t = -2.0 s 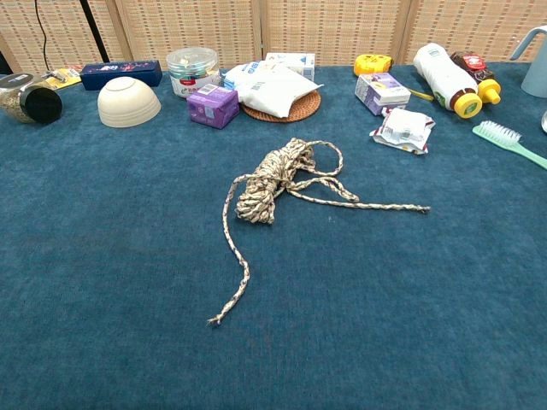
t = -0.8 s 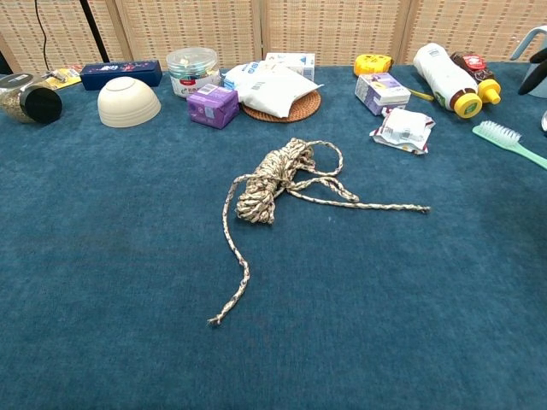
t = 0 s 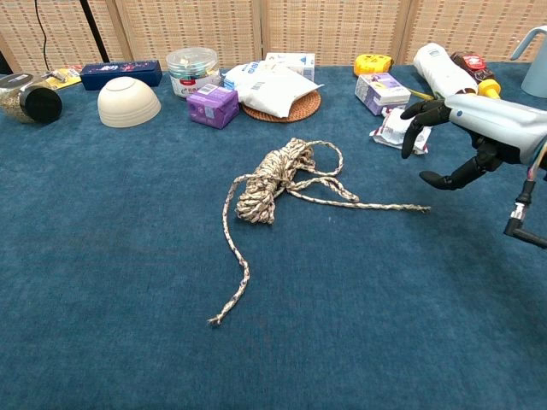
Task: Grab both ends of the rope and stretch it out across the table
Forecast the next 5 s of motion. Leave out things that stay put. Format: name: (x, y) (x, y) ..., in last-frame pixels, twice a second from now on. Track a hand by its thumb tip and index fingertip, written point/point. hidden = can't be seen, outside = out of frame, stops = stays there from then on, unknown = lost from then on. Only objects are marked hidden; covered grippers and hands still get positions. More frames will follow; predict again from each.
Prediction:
left robot hand: outside outside outside outside outside outside outside outside outside (24, 100)/(74, 78) (144, 188)/(179, 179)
right robot hand: (422, 175)/(405, 156) (412, 180)/(404, 171) (413, 195)/(405, 185) (408, 205)/(402, 195) (402, 212)/(397, 203) (400, 210)/(398, 203) (400, 210)/(400, 203) (401, 207)/(401, 201) (400, 201)/(400, 193) (396, 197)/(396, 190) (402, 197)/(402, 190)

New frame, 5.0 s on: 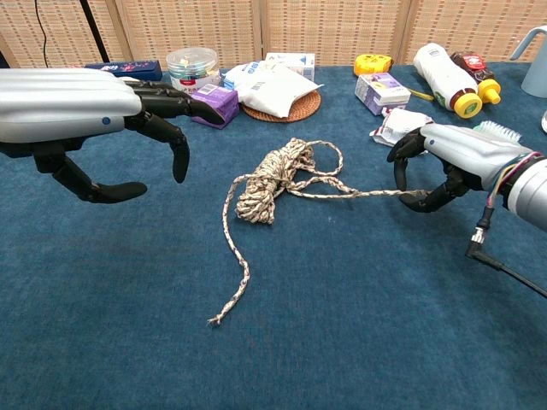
left robot hand: (144, 188)/(179, 179) (167, 215)/(195, 199) (187, 235)/(206, 222) (203, 246)/(218, 235) (215, 253)/(229, 245) (224, 252)/(234, 247) (228, 255)/(242, 249) (230, 257)/(245, 250) (232, 256)/(243, 251) stops
right robot hand: (402, 197)/(402, 190) (406, 199)/(406, 192) (409, 201)/(409, 194) (413, 201)/(413, 194) (412, 201)/(412, 194) (412, 199)/(412, 192) (415, 197)/(415, 190) stops

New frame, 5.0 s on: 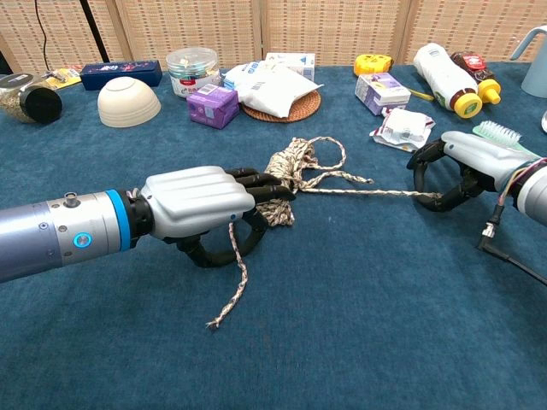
beige braided rope bundle: (291, 185) (290, 184) (287, 183) (286, 181) (286, 181) (285, 177) (272, 171) (247, 167) (246, 162) stops
left robot hand: (233, 257)/(240, 253) (232, 255)/(238, 251) (221, 251)/(229, 246) (211, 239)/(218, 233) (189, 213)/(196, 206) (159, 182)/(165, 174) (108, 138)/(114, 130) (48, 99)/(54, 90) (10, 71)/(12, 61) outside outside
right robot hand: (419, 197)/(419, 190) (420, 197)/(420, 190) (420, 196)/(420, 189) (423, 193)/(423, 186) (424, 190)/(424, 183) (429, 183)/(429, 176) (446, 166)/(447, 158) (474, 146)/(475, 137) (503, 129)/(505, 120) (534, 113)/(537, 105) outside

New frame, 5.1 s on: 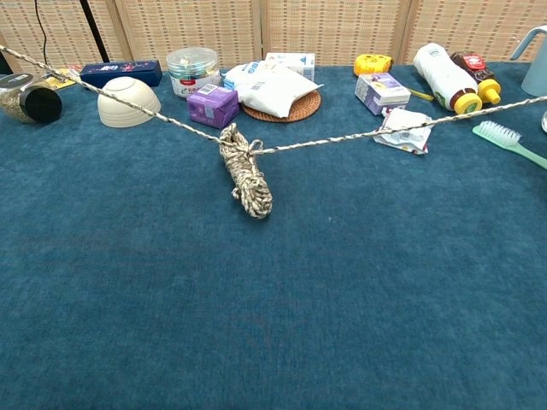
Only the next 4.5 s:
beige braided rope bundle: (248, 161) (255, 145) (249, 143) (256, 138) (257, 140) (258, 142) (265, 149) stops
left robot hand: outside outside outside outside outside (37, 46)/(51, 20) (71, 98)/(121, 9) (28, 91)/(73, 0) outside outside
right robot hand: outside outside outside outside outside (497, 71)/(493, 49) (450, 93)/(421, 17) (487, 89)/(463, 4) outside outside

